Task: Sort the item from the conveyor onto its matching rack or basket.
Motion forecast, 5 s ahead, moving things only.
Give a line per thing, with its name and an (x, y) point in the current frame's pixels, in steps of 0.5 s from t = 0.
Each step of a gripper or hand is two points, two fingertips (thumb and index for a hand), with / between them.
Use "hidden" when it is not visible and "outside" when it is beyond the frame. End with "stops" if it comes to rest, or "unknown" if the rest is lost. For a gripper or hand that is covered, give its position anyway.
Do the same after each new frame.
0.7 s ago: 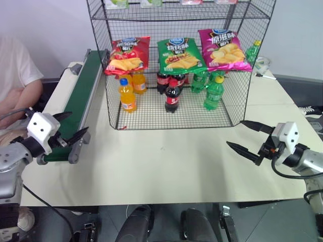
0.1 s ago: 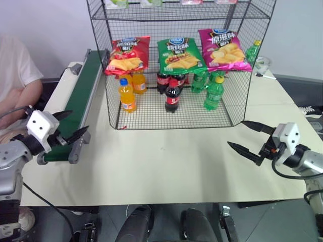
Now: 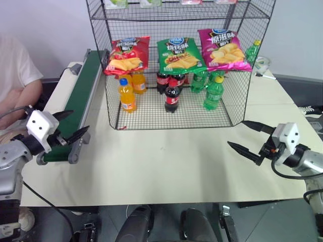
red chip bag: (128, 55) (128, 55) (128, 55) (130, 54) (115, 54) (100, 54) (88, 56) (85, 66) (82, 74) (79, 83) (74, 92)
left gripper: (74, 110)/(90, 126) (75, 111)/(91, 126) (76, 113)/(92, 127) (78, 113)/(94, 127) (78, 116)/(93, 129) (78, 119)/(93, 132) (77, 122)/(93, 135) (69, 125)/(87, 137) (56, 135)/(73, 148) (34, 155)/(48, 170) (26, 155)/(39, 170)
right gripper: (241, 122)/(227, 141) (240, 120)/(226, 140) (239, 119)/(226, 139) (238, 119)/(225, 139) (236, 119)/(223, 139) (234, 118)/(221, 138) (232, 118)/(219, 139) (229, 119)/(217, 139) (219, 123)/(209, 144) (198, 133)/(193, 156) (190, 134)/(187, 159)
hand on the right: outside outside outside (116, 59)/(122, 76) (105, 60)/(108, 73) (94, 61)/(95, 69) (84, 64)/(84, 67) outside outside (8, 106)/(10, 113) (9, 93)/(15, 99)
hand on the left: outside outside outside (5, 129)/(1, 138) (5, 128)/(1, 138) (5, 127)/(1, 137) (5, 126)/(2, 137) (4, 124)/(2, 135) (4, 120)/(1, 131) (2, 115)/(1, 125) (2, 111)/(1, 122)

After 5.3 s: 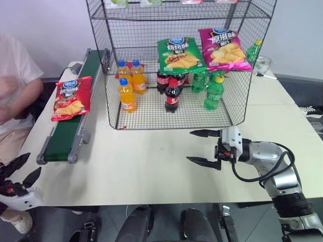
red chip bag: (72, 98) (66, 111) (60, 126) (54, 141) (55, 134) (63, 112) (79, 89) (101, 70) (120, 55) (124, 55) (124, 56)
left gripper: (30, 153)/(41, 167) (39, 149)/(50, 162) (41, 149)/(51, 163) (43, 148)/(52, 164) (50, 134)/(54, 144) (62, 109)/(64, 118) (80, 85)/(82, 93) (102, 70)/(104, 76) (120, 58)/(122, 64) (115, 47)/(127, 68) (113, 65)/(131, 84)
right gripper: (189, 133)/(186, 157) (190, 132)/(186, 156) (187, 134)/(184, 158) (184, 136)/(182, 161) (190, 125)/(184, 148) (201, 105)/(187, 126) (211, 94)/(192, 111) (212, 92)/(191, 109) (212, 90)/(190, 107) (211, 92)/(189, 108) (210, 93)/(189, 110)
hand on the right: (12, 77)/(18, 85) (28, 82)/(37, 86) (28, 82)/(37, 85) (28, 82)/(37, 85) (27, 82)/(37, 85) (27, 82)/(36, 85) (27, 82)/(36, 85) (24, 83)/(33, 86) stops

